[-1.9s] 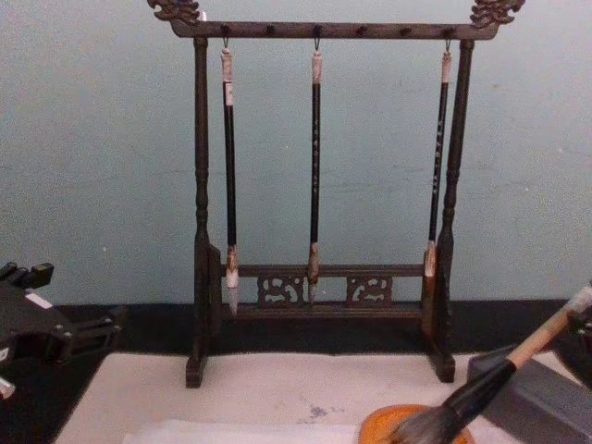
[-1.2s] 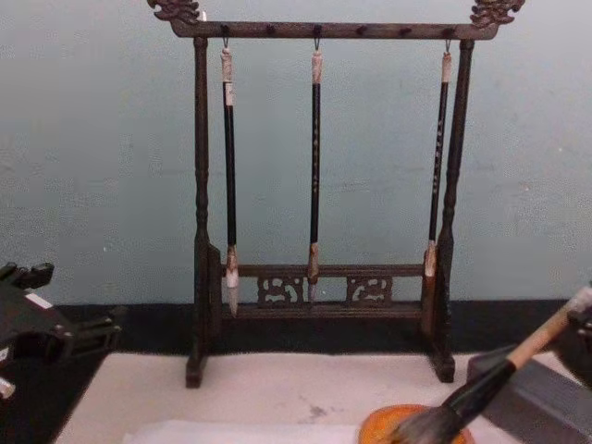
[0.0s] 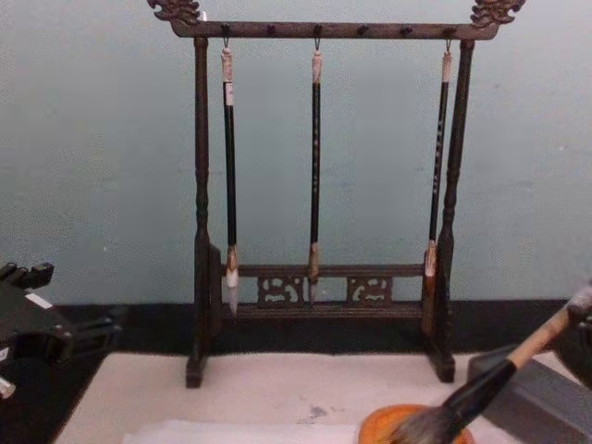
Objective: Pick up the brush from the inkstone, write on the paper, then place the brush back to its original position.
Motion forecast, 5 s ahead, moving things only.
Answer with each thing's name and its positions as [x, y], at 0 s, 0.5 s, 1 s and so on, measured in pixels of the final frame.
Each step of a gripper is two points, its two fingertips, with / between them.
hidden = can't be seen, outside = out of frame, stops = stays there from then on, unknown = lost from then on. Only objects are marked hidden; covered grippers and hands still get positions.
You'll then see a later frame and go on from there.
large calligraphy brush with wooden handle: [488, 376] [488, 376] [488, 376] [488, 376] [488, 376] [488, 376] [488, 376] [490, 376] [490, 376] [490, 376] [487, 346]
robot's right gripper: [573, 308]/outside outside outside [581, 293]/outside [543, 279]/[570, 329] [536, 276]/[562, 326] [540, 285]/[557, 317] [549, 297]/[554, 307] [549, 298]/[554, 307] [549, 298]/[554, 307] [538, 261]/[543, 269]

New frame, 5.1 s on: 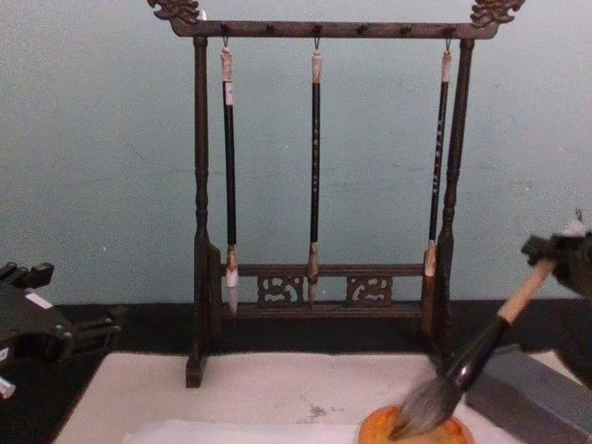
large calligraphy brush with wooden handle: [487, 340] [469, 267] [450, 232] [453, 234] [441, 221] [381, 236] [321, 252] [320, 306] [321, 348] [334, 367] [350, 347]
robot's right gripper: [535, 243]/[540, 251] [509, 141]/[515, 147] [457, 108]/[466, 108] [461, 109]/[470, 109] [444, 95]/[453, 95] [363, 61]/[372, 60] [306, 107]/[315, 105] [294, 163]/[303, 159] [285, 210]/[294, 204] [290, 237]/[298, 230] [331, 226]/[339, 219]

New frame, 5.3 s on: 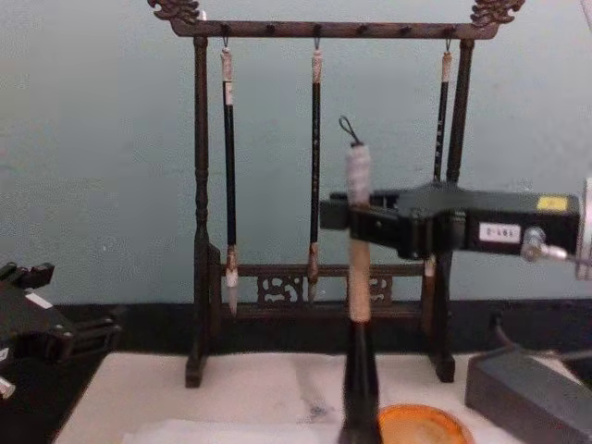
large calligraphy brush with wooden handle: [360, 330] [333, 348] [306, 366] [305, 367] [321, 355] [338, 344] [333, 282] [341, 244] [390, 219] [448, 219] [480, 257]
robot's right gripper: [325, 205]/[333, 199] [256, 169]/[265, 163] [238, 224]/[247, 217] [270, 245]/[278, 238] [299, 239]/[307, 232] [304, 218]/[312, 211] [314, 133]/[322, 129] [314, 110]/[323, 106] [414, 66]/[423, 70] [529, 102]/[536, 112] [575, 154]/[580, 167]

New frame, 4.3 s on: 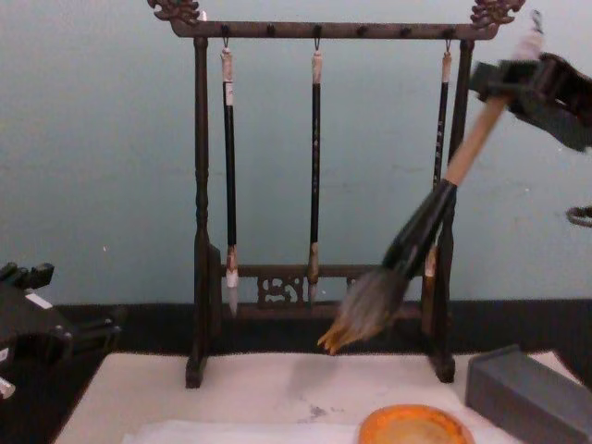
large calligraphy brush with wooden handle: [435, 203] [467, 242] [500, 280] [502, 279] [512, 287] [504, 314] [496, 342] [488, 370] [489, 376] [491, 382] [493, 385]
robot's right gripper: [486, 77]/[494, 85] [572, 131]/[577, 143] [571, 178]/[578, 189] [571, 175]/[578, 186] [590, 205]/outside [569, 252]/[575, 263] [551, 275]/[557, 285] [549, 292]/[556, 302] [556, 303]/[562, 314] [557, 312]/[563, 324] [560, 319]/[565, 331]

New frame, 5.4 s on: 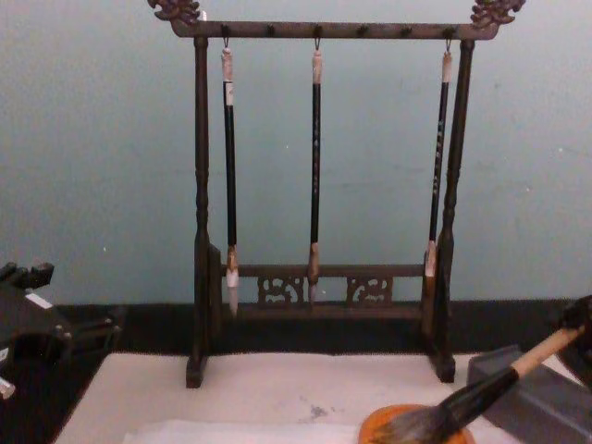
robot's right gripper: [560, 319]/[565, 331] [551, 305]/[569, 343] [545, 291]/[577, 357] [559, 285]/[590, 354] outside [549, 310]/outside [527, 376]/outside [531, 371]/outside stops

